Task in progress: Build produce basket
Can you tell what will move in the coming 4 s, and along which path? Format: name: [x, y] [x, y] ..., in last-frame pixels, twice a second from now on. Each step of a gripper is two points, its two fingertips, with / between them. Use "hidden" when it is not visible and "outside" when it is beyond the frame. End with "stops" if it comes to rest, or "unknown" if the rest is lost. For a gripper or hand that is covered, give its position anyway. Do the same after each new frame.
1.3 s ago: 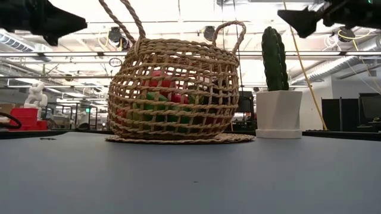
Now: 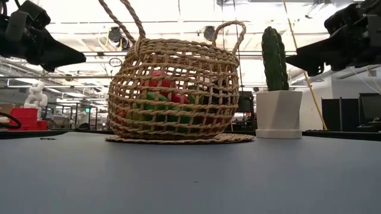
robot's left gripper: [86, 59]/[85, 56] [87, 66]/[87, 66] stops
robot's right gripper: [296, 48]/[286, 57] [288, 56]/[287, 56] [294, 41]/[294, 41] [299, 45]/[298, 45] stops

